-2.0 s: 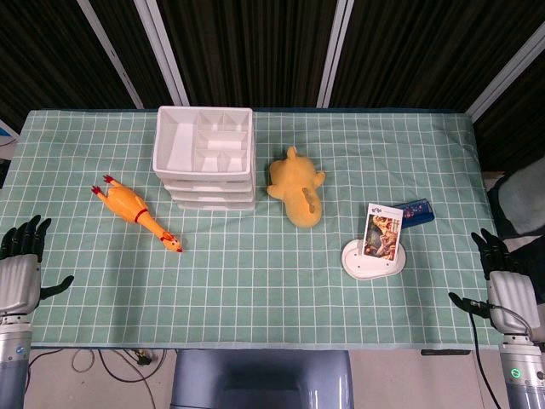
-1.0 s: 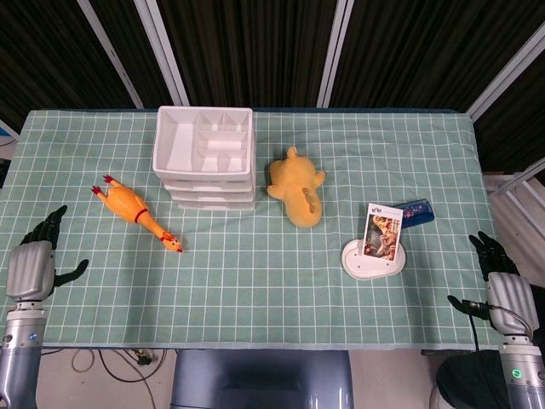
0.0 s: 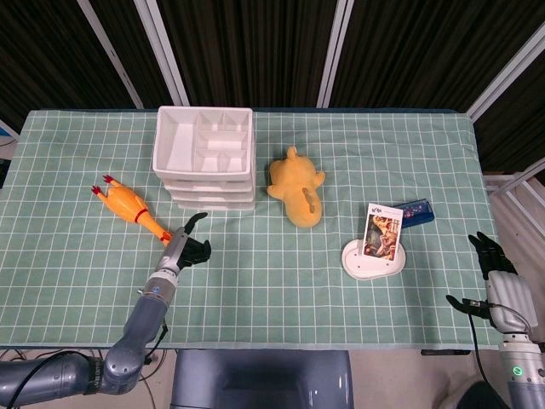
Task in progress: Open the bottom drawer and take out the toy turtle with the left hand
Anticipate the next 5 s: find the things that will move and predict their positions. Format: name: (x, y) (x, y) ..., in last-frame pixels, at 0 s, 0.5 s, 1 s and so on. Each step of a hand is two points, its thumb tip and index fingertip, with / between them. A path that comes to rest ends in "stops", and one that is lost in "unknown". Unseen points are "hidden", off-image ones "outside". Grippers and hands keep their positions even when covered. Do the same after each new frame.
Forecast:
white plastic drawer organizer: (206, 157) (206, 157) (206, 157) (206, 157) (206, 157) (206, 157) (209, 157) (214, 164) (217, 172) stops
clear plastic bottom drawer: (216, 191) (216, 191) (216, 191) (216, 191) (216, 191) (216, 191) (219, 191) (223, 198) (226, 206) stops
left robot hand: (207, 242)/(206, 214) (218, 237)/(215, 213) (224, 230)/(220, 210) (222, 225)/(215, 207) (226, 223)/(219, 207) (229, 221)/(225, 207) (233, 221)/(231, 207) (234, 228)/(236, 216) (233, 241)/(236, 227) (230, 251)/(234, 235) (232, 239)/(239, 219)

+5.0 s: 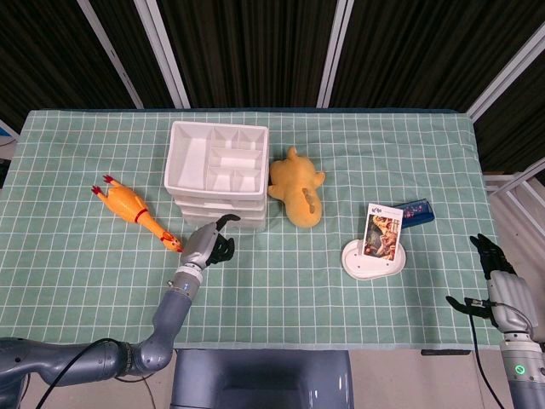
clear plastic bottom drawer: (225, 208) (225, 208) (225, 209) (224, 213) (221, 229) (217, 241) (215, 245) stops
pink toy turtle with brown shell: hidden hidden hidden (234, 213) (231, 228) (227, 241) (225, 246) stops
left robot hand: (232, 239)/(239, 219) (227, 239)/(235, 220) (225, 241)/(233, 223) (221, 242)/(230, 229) (216, 253)/(225, 245) (209, 266)/(219, 259) (211, 275)/(216, 254) (213, 258)/(218, 235) (215, 254)/(219, 238) stops

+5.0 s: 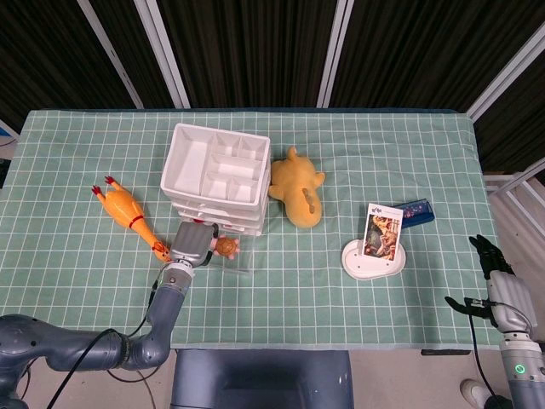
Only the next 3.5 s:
pink toy turtle with brown shell: (225, 246) (225, 246) (226, 250) (230, 247) (221, 258) (195, 281) (182, 291) (180, 292)
left robot hand: (211, 252)/(216, 236) (212, 251)/(217, 237) (213, 253)/(219, 240) (219, 248)/(224, 237) (209, 257)/(212, 248) (182, 281)/(186, 271) (173, 293)/(178, 275) (166, 283)/(173, 242)

